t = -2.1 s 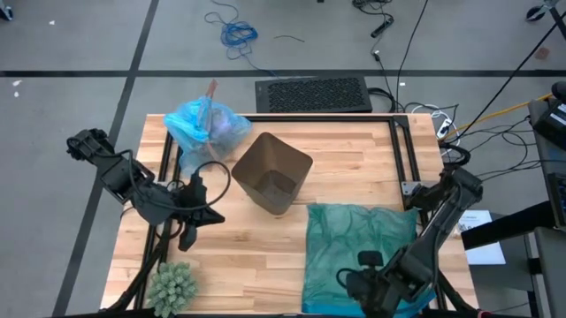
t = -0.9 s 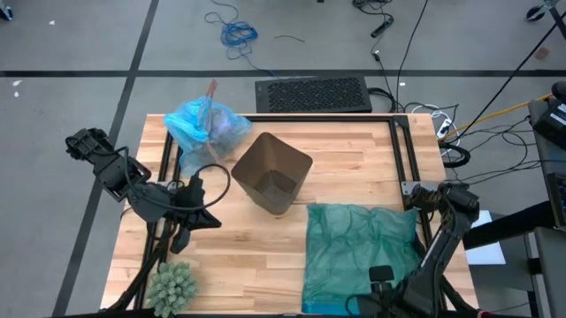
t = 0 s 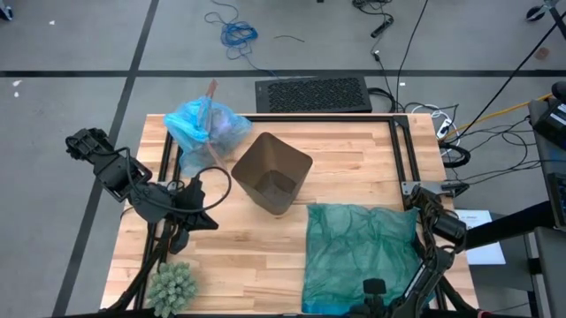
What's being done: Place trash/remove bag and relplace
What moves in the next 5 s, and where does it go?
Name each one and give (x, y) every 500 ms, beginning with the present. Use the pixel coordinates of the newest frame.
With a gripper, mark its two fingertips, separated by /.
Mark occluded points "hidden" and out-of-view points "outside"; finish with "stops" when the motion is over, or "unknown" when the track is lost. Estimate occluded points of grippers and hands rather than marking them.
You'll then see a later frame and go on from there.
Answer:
empty teal plastic trash bag: (363, 260) (361, 260) (345, 258) (315, 241) (290, 208) (282, 175) (284, 148) (279, 137) (274, 131) (280, 131) (286, 128)
robot's left gripper: (218, 228)/(218, 228) (217, 228)/(217, 228) (197, 187)/(197, 187) (182, 169)/(182, 169) (187, 152)/(187, 152) (187, 121)/(187, 121) (185, 113)/(185, 113) (197, 114)/(202, 124) (225, 119)/(233, 132) (240, 132)/(248, 145) (247, 125)/(257, 137)
robot's right gripper: (368, 313)/(367, 309) (355, 302)/(355, 302) (313, 248)/(313, 248) (277, 194)/(277, 194) (271, 124)/(271, 124) (260, 90)/(260, 90) (262, 88)/(262, 88) (255, 104)/(255, 104) (256, 97)/(256, 97) (257, 90)/(257, 90) (257, 88)/(257, 88)

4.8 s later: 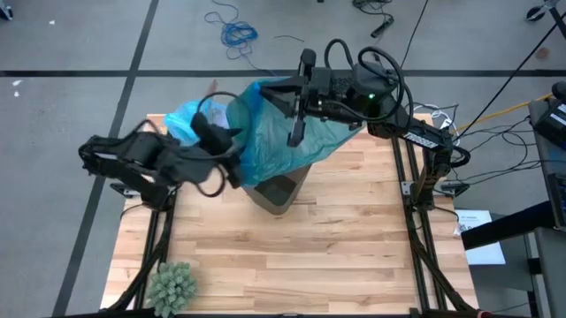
empty teal plastic trash bag: (286, 132) (287, 122) (284, 133) (282, 141) (284, 126) (279, 113) (280, 117) (287, 130) (294, 143) (292, 144) (267, 144)
robot's left gripper: (242, 130)/(251, 142) (239, 116)/(242, 118) (235, 124)/(235, 124) (238, 128)/(246, 141) (230, 103)/(245, 116) (235, 105)/(235, 105) (209, 95)/(209, 95) (232, 117)/(237, 126) (249, 117)/(259, 135) (242, 116)/(243, 116) (218, 105)/(218, 106)
robot's right gripper: (257, 87)/(257, 87) (258, 87)/(258, 87) (258, 87)/(258, 87) (259, 83)/(259, 83) (259, 81)/(259, 81) (259, 84)/(259, 84) (261, 86)/(261, 85) (259, 88)/(259, 88) (259, 87)/(259, 87) (261, 86)/(261, 86) (268, 93)/(265, 83)

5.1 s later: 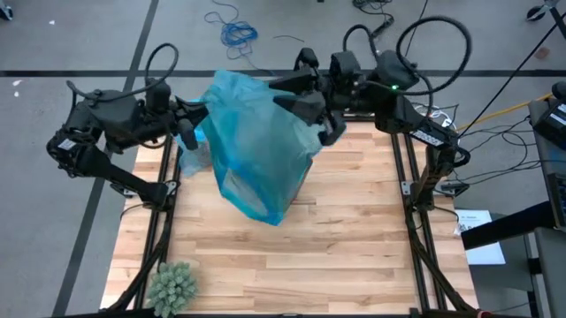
empty teal plastic trash bag: (261, 144) (245, 144) (234, 162) (240, 184) (247, 182) (243, 171) (237, 159) (231, 148) (234, 152) (240, 158) (242, 176)
robot's left gripper: (217, 105)/(217, 105) (218, 105)/(218, 105) (210, 110)/(210, 110) (220, 113)/(220, 113) (233, 120)/(233, 120) (225, 104)/(225, 104) (225, 103)/(225, 103) (225, 105)/(225, 105) (227, 110)/(227, 110) (243, 131)/(243, 131) (247, 131)/(247, 131)
robot's right gripper: (274, 97)/(270, 86) (263, 112)/(264, 110) (244, 112)/(244, 112) (272, 151)/(272, 151) (288, 145)/(288, 145) (288, 184)/(288, 184) (273, 180)/(273, 180) (277, 168)/(277, 168) (282, 173)/(282, 173) (271, 90)/(271, 89) (270, 134)/(270, 134)

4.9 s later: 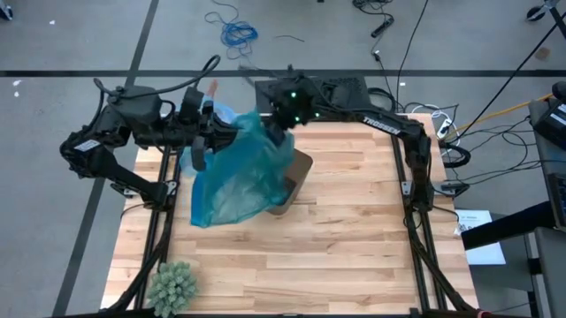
empty teal plastic trash bag: (241, 173) (249, 186) (245, 190) (246, 189) (247, 188) (247, 187) (246, 187) stops
robot's right gripper: (262, 122)/(262, 122) (278, 156)/(278, 156) (279, 153)/(279, 153) (261, 126)/(261, 125) (271, 148)/(271, 148) (278, 152)/(278, 152) (266, 157)/(266, 157) (270, 172)/(270, 172) (276, 152)/(276, 152) (261, 162)/(263, 155) (265, 171)/(266, 163)

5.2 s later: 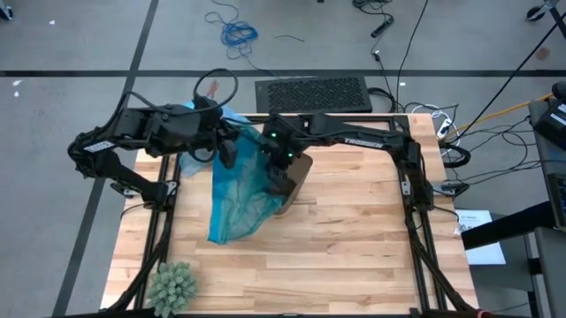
empty teal plastic trash bag: (242, 186) (244, 186) (246, 185) (248, 185) (248, 187) (249, 188) (250, 190) (249, 193) (251, 191) (256, 178) (255, 178)
robot's left gripper: (246, 129)/(246, 129) (253, 131)/(253, 131) (255, 129)/(255, 129) (256, 135)/(256, 135) (263, 148)/(263, 148) (265, 145)/(265, 145) (269, 152)/(269, 152) (277, 143)/(277, 143) (300, 152)/(300, 152) (300, 125)/(300, 125) (301, 125)/(301, 125)
robot's right gripper: (267, 169)/(267, 169) (278, 163)/(278, 163) (289, 167)/(289, 167) (288, 148)/(290, 143) (264, 132)/(264, 127) (273, 156)/(273, 156) (285, 146)/(285, 146) (306, 119)/(306, 119) (325, 105)/(325, 105) (323, 108)/(323, 108) (322, 109)/(322, 109)

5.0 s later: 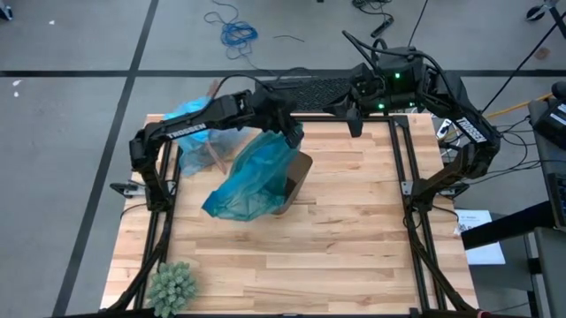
empty teal plastic trash bag: (255, 178) (256, 176) (258, 173) (261, 163) (261, 165) (261, 165) (260, 164) (260, 161) (264, 161) (272, 166) (275, 168)
brown plastic trash bin: (272, 172) (272, 172) (272, 172) (272, 172) (272, 172) (272, 172) (272, 172) (271, 172) (273, 174) (282, 177) (287, 178)
robot's left gripper: (301, 125)/(301, 125) (299, 126)/(299, 126) (300, 122)/(302, 123) (298, 94)/(304, 100) (292, 103)/(298, 108) (294, 104)/(299, 109) (292, 100)/(297, 104) (290, 96)/(295, 100) (290, 96)/(295, 101) (292, 99)/(297, 103) (288, 96)/(293, 100)
robot's right gripper: (322, 109)/(322, 109) (322, 107)/(322, 107) (320, 107)/(320, 106) (319, 111)/(321, 103) (318, 110)/(319, 100) (310, 157)/(307, 147) (297, 173)/(296, 173) (266, 195)/(266, 195) (272, 190)/(272, 190) (291, 191)/(291, 191) (294, 186)/(294, 186)

